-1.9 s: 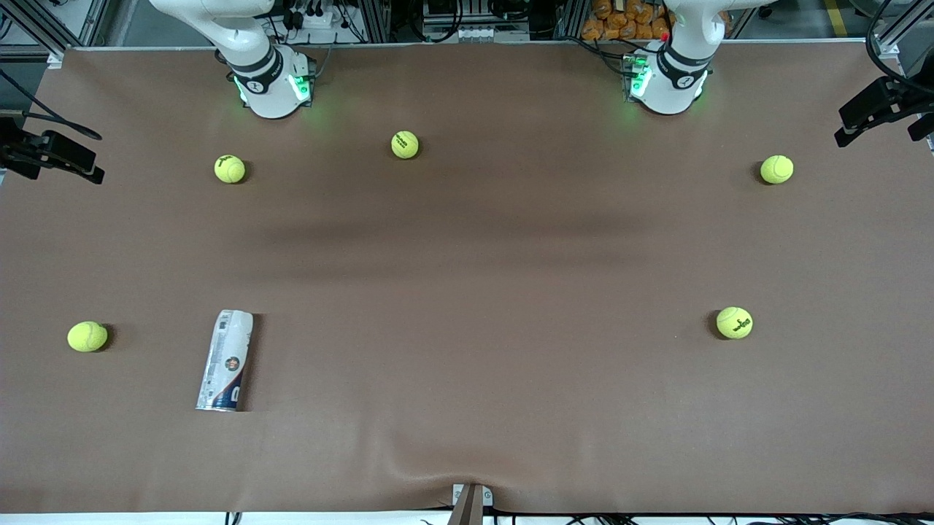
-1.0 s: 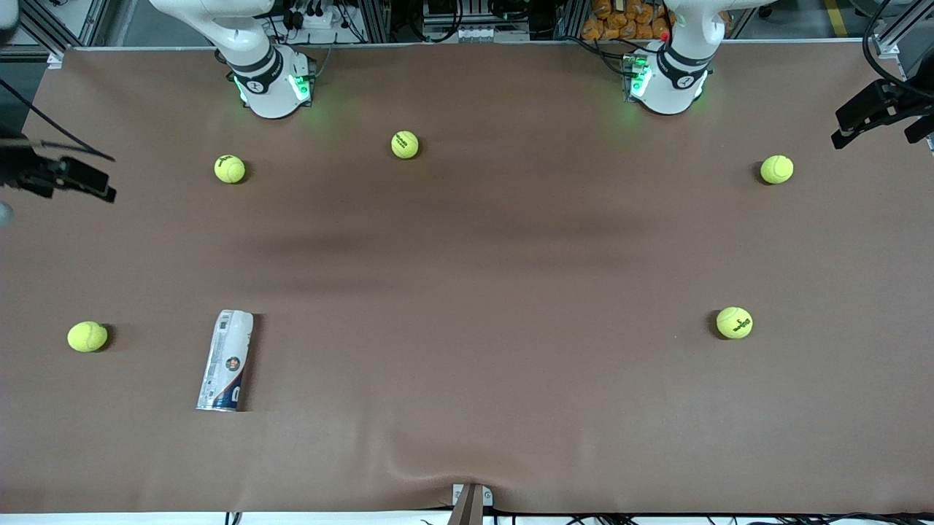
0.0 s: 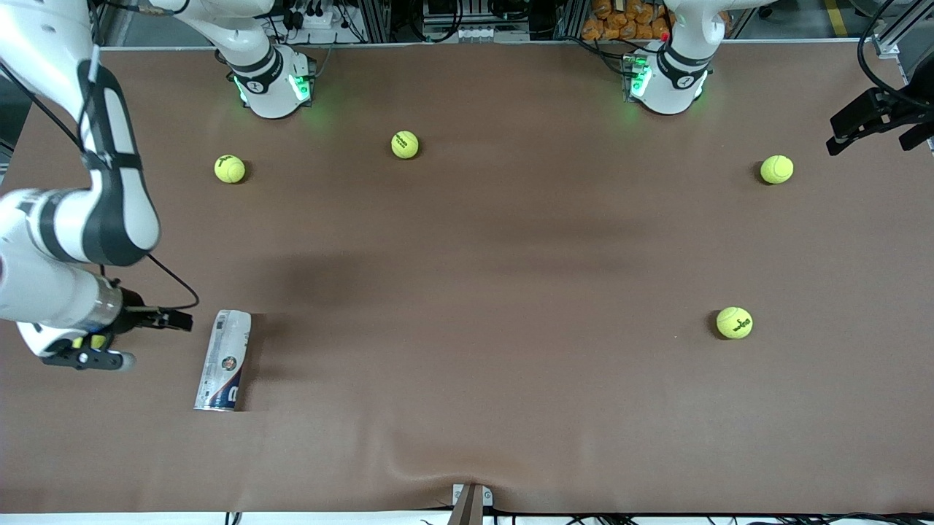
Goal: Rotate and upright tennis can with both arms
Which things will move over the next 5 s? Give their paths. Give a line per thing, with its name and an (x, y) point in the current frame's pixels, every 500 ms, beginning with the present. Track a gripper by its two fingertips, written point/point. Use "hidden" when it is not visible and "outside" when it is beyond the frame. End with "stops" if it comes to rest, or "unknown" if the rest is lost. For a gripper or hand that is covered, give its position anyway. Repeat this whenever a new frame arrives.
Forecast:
white and blue tennis can: (223, 360) (223, 360) (223, 360) (226, 361) (236, 367) (289, 365) (413, 322) (485, 251) (480, 261) (483, 287) (484, 291)
robot's left gripper: (832, 150)/(900, 145) (832, 153)/(900, 147) (827, 156)/(895, 151) (825, 159)/(892, 154) (825, 160)/(892, 156) (828, 165)/(895, 160) (827, 166)/(894, 161) (804, 178)/(865, 176) (742, 202)/(792, 203) (675, 229)/(710, 228) (612, 267)/(633, 256)
robot's right gripper: (140, 323)/(185, 327) (188, 352)/(229, 353) (201, 358)/(241, 354) (207, 356)/(246, 353) (213, 362)/(245, 357) (256, 377)/(287, 358) (394, 337)/(407, 306) (488, 263)/(485, 234) (477, 282)/(469, 249) (467, 284)/(468, 244) (332, 320)/(358, 278)

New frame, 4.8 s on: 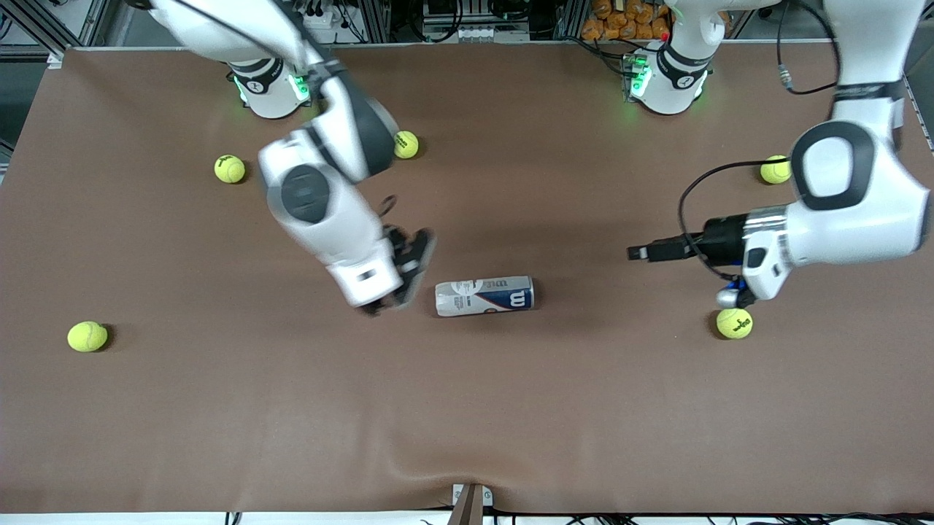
white and blue tennis can: (485, 296) (483, 281) (480, 256) (479, 243) (479, 252) (481, 265) (478, 276) (467, 284) (466, 274) (484, 254) (485, 243)
robot's left gripper: (629, 254)/(653, 246) (582, 282)/(600, 270) (560, 277)/(568, 270) (541, 263)/(550, 260) (535, 248)/(542, 247) (525, 252)/(531, 253) (506, 267)/(509, 267) (498, 291)/(498, 291) (490, 279)/(491, 278) (486, 257)/(488, 257) (474, 235)/(476, 234)
robot's right gripper: (385, 305)/(402, 261) (202, 322)/(244, 285) (70, 266)/(125, 241) (25, 207)/(83, 197) (29, 180)/(85, 180) outside/(55, 159) outside/(61, 160) stops

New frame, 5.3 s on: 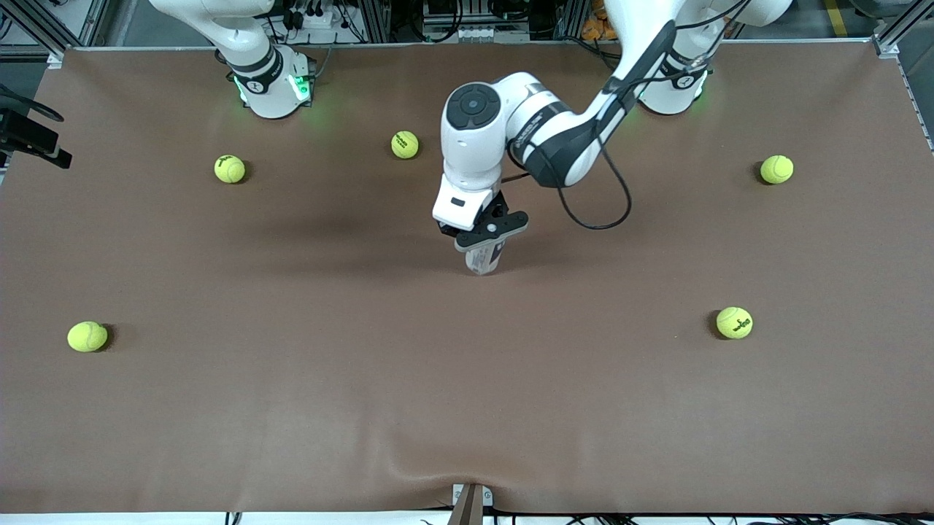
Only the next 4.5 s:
robot's left gripper: (468, 238)/(473, 236) (447, 243)/(481, 231) (458, 227)/(504, 208) (577, 203)/(631, 179) (707, 167)/(772, 150) (756, 175)/(819, 165) (771, 174)/(835, 165) (785, 170)/(850, 162) (791, 167)/(857, 159) (792, 162)/(857, 154)

